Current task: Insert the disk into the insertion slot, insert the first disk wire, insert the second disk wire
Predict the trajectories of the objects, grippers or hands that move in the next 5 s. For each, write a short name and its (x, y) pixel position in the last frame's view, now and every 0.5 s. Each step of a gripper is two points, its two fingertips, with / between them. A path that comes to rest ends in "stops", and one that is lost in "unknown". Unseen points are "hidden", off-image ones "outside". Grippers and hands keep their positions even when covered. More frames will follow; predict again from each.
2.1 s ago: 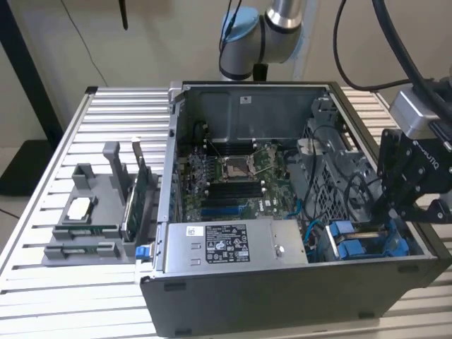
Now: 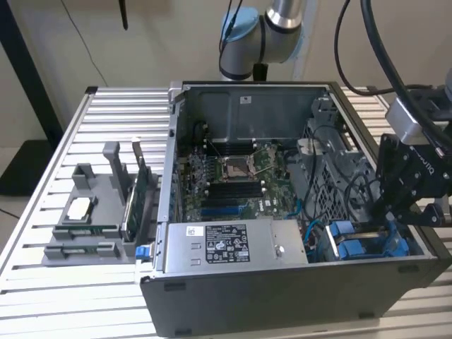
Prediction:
black disk wire connector: (376, 217) (375, 217) (375, 218) (375, 217) (376, 217) (378, 215) (380, 214) (382, 212) (384, 210) (386, 208) (388, 204)
black Robotiq gripper: (370, 212)/(376, 217) (369, 212)/(375, 217) (369, 212)/(375, 217) (369, 211)/(375, 216) (369, 208)/(375, 213) (370, 206)/(376, 211) (371, 203)/(378, 208) (373, 201)/(379, 206) (374, 198)/(381, 203) (376, 195)/(383, 200) (377, 191)/(385, 197)

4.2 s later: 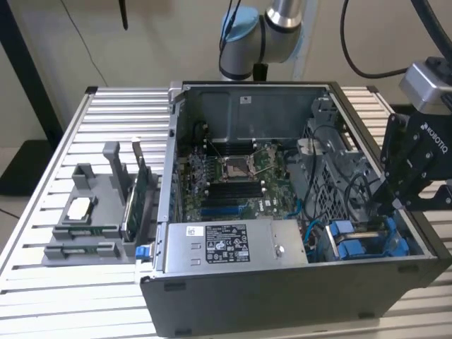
black disk wire connector: (385, 210) (387, 206) (389, 203) (391, 200) (391, 200) (392, 200) (394, 199) (394, 198) (394, 195) (393, 193) (393, 190)
black Robotiq gripper: (375, 197)/(381, 202) (377, 194)/(383, 199) (378, 190)/(385, 195) (379, 187)/(387, 193) (380, 187)/(387, 193) (381, 186)/(388, 193) (383, 186)/(391, 193) (384, 186)/(392, 192) (383, 183)/(391, 189) (382, 180)/(389, 186) (380, 176)/(386, 181)

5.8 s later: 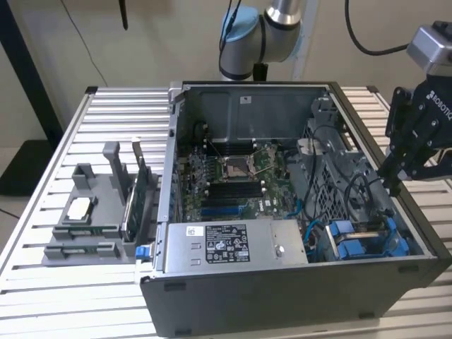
black Robotiq gripper: (379, 172)/(385, 177) (379, 172)/(385, 177) (379, 172)/(385, 177) (380, 173)/(387, 178) (383, 174)/(392, 181) (388, 177)/(398, 187) (392, 179)/(402, 192) (394, 182)/(404, 195) (394, 182)/(404, 195) (395, 185)/(402, 194) (395, 186)/(400, 193)

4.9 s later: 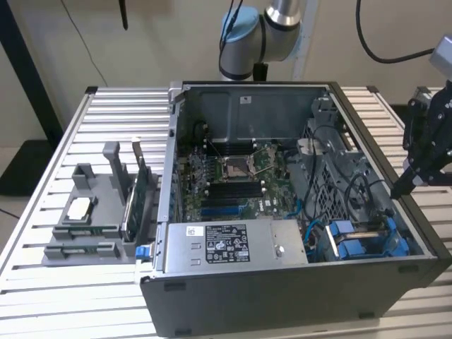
black disk wire connector: (395, 194) (395, 194) (394, 191) (393, 188) (393, 188) (392, 187) (391, 184) stops
black Robotiq gripper: (395, 186)/(400, 193) (395, 186)/(399, 192) (393, 185)/(400, 193) (390, 184)/(403, 196) (390, 184)/(403, 196) (390, 182)/(403, 196) (389, 179)/(406, 198) stops

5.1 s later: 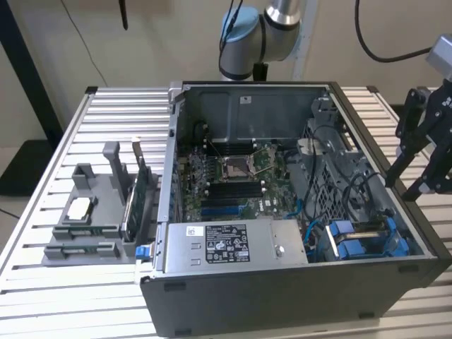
black disk wire connector: (390, 182) (388, 178) (387, 174) (395, 193) stops
black Robotiq gripper: (388, 175)/(407, 198) (387, 171)/(404, 193) (388, 166)/(403, 188) (387, 165)/(402, 188) (386, 167)/(400, 189) (389, 172)/(401, 189) (391, 178)/(402, 192) (393, 182)/(403, 197) (391, 184)/(402, 199) (389, 184)/(398, 197) (387, 184)/(394, 194)

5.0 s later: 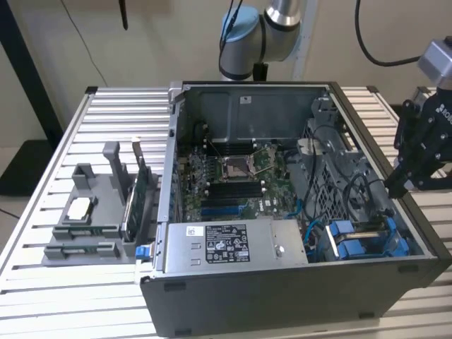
black disk wire connector: (393, 193) (391, 193) (389, 193) (386, 191) (383, 185) (380, 181) (377, 180) (395, 193) stops
black Robotiq gripper: (387, 184)/(394, 194) (386, 185)/(391, 192) (384, 184)/(389, 190) (381, 182)/(386, 187) (378, 174)/(383, 180) (376, 170)/(380, 176) (373, 169)/(378, 174) (375, 169)/(381, 177) (379, 171)/(387, 182) (386, 174)/(394, 185) (391, 176)/(398, 186)

